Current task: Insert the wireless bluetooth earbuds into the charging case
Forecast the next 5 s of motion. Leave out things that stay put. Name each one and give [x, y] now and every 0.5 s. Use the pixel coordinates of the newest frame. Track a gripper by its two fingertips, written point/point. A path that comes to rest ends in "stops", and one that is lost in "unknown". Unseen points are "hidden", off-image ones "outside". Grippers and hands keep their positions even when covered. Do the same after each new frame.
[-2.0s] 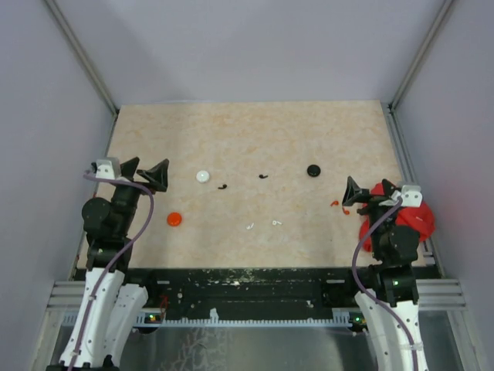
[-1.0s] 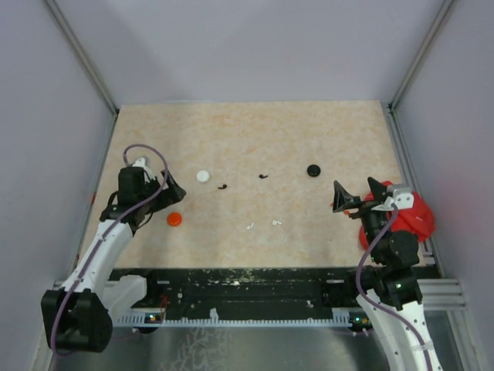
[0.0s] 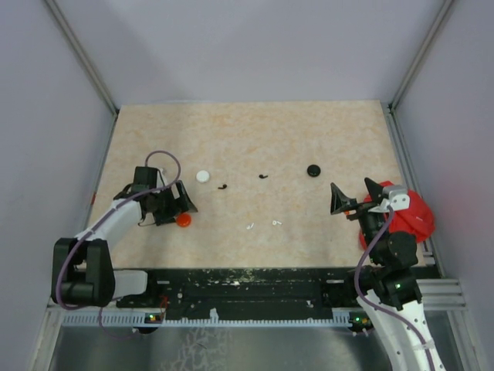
orange charging case: [184, 220] [189, 220] [189, 220] [189, 220] [200, 209] [219, 193] [241, 188] [257, 190] [265, 192] stops
robot's left gripper: [177, 219]/[196, 210] [183, 222]/[205, 218] [181, 223]/[199, 220] [183, 223]/[196, 222] [190, 218]/[201, 218] [213, 197]/[224, 200] [238, 185]/[247, 193] [253, 189]/[260, 199] [262, 189]/[268, 200] [262, 187]/[271, 203] [253, 188]/[263, 209]
robot's right gripper: [333, 182]/[365, 177] [332, 182]/[364, 177] [332, 183]/[363, 178] [332, 183]/[363, 178] [326, 183]/[357, 177] [307, 179]/[334, 171] [284, 184]/[303, 178] [270, 189]/[280, 185] [264, 192]/[270, 189] stops

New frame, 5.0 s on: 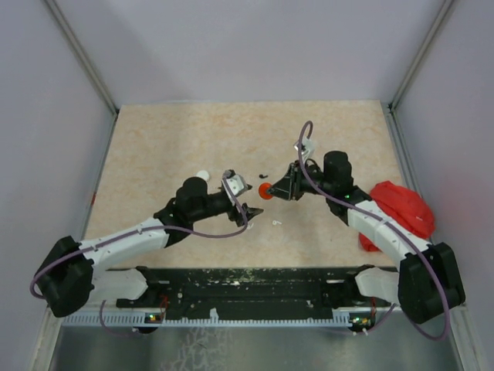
orange charging case: [266, 191] [263, 191] [257, 192] [254, 194] [253, 197] [252, 200] [252, 206] [251, 209] stops
robot's left gripper: [253, 188]/[263, 209] [248, 190]/[253, 204] [251, 189]/[252, 199] [252, 192]/[251, 198] [252, 195]/[252, 199] [252, 200]/[252, 205] [250, 208]/[250, 212] [247, 211]/[247, 213] stops
robot's right gripper: [266, 190]/[269, 189] [265, 191]/[266, 188] [258, 191]/[259, 188] [256, 194]/[256, 190] [254, 196]/[254, 193] [254, 200]/[254, 196] [253, 207]/[253, 203] [252, 209]/[252, 204] [253, 205]/[254, 199] [253, 206]/[254, 197] [253, 207]/[253, 202]

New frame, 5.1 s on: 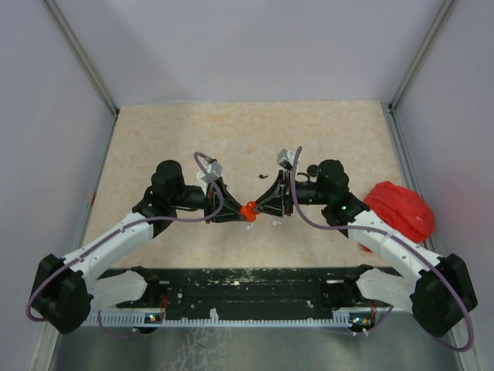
orange charging case: [249, 212] [247, 214] [249, 217] [251, 218] [248, 213] [238, 201] [226, 189] [214, 180] [211, 178] [211, 178] [215, 179]
robot's left gripper: [246, 214]/[246, 217] [245, 213]/[244, 225] [245, 216]/[244, 225] [248, 219]/[247, 226] [246, 220]/[246, 222] [235, 205]/[237, 208] [223, 191]/[224, 193] [211, 185]/[213, 187] stops
robot's right gripper: [253, 207]/[253, 204] [252, 207]/[252, 203] [254, 213]/[255, 209] [254, 213]/[255, 209] [252, 216]/[257, 202] [271, 197]/[295, 186] [308, 191]/[334, 195] [325, 196]/[341, 203] [332, 200]/[341, 204] stops

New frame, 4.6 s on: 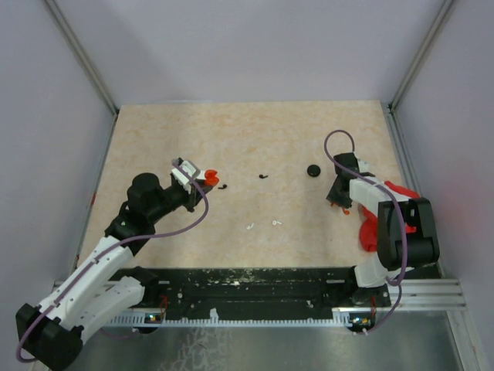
orange charging case: [211, 178] [216, 180] [228, 182] [235, 178] [239, 183] [243, 187] stops
orange earbud: [334, 203] [329, 203] [301, 184] [278, 172] [264, 177] [249, 183] [244, 186] stops
robot's left gripper: [209, 183]/[211, 185] [213, 185]/[215, 187] [225, 188]/[226, 190] [232, 182]/[233, 185] [238, 188]/[239, 190] [242, 192]/[243, 195] stops
robot's right gripper: [334, 201]/[340, 204] [330, 201]/[333, 202] [301, 178]/[305, 178] [278, 166]/[281, 165] [258, 171]/[260, 168] [246, 180]/[247, 177] [242, 183]/[244, 179] stops

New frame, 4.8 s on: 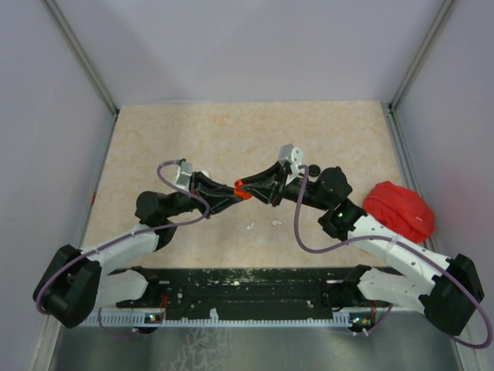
orange charging case: [242, 189] [243, 188] [243, 188] [243, 187] [243, 187] [243, 187] [244, 185] [244, 183] [241, 177] [241, 179] [244, 186]
robot's left gripper: [242, 193]/[242, 195] [241, 191]/[242, 194] [243, 192]/[243, 195] [244, 191]/[244, 194] [243, 192]/[243, 194] [243, 192]/[243, 194] [244, 191]/[244, 193] [242, 187]/[243, 189] [239, 182]/[240, 184] [239, 183]/[240, 185] [243, 191]/[244, 194]
robot's right gripper: [240, 184]/[241, 180] [241, 181]/[243, 177] [242, 178]/[244, 174] [240, 182]/[242, 178] [242, 181]/[244, 178] [241, 183]/[243, 179] [240, 196]/[247, 180] [245, 170]/[254, 158] [244, 180]/[252, 175] [241, 181]/[247, 178] [242, 183]/[246, 180]

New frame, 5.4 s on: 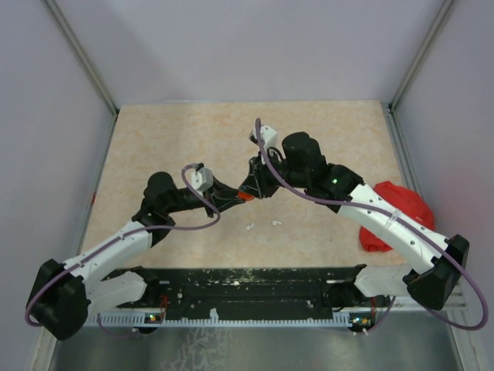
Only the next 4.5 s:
orange charging case: [245, 193] [242, 184] [230, 181] [228, 181] [228, 182] [229, 183] [230, 184] stops
orange earbud: hidden [243, 185] [231, 182] [229, 182] [229, 183] [230, 184] [231, 186] stops
orange earbud: hidden hidden [346, 211] [346, 211] hidden [346, 211] hidden [299, 205] [301, 203] [302, 199]
robot's left gripper: [245, 196]/[245, 199] [240, 189]/[241, 191] [227, 185]/[229, 187] [226, 186]/[227, 188] [226, 187]/[227, 189] [227, 188]/[229, 190] [228, 190]/[229, 192] stops
robot's right gripper: [239, 188]/[243, 185] [255, 177]/[262, 172] [301, 189]/[311, 188] [338, 206]/[347, 210] [346, 209]/[353, 214] [345, 209]/[350, 212] [331, 201]/[334, 202] [298, 204]/[304, 204] [301, 205]/[309, 204] [306, 198]/[314, 199]

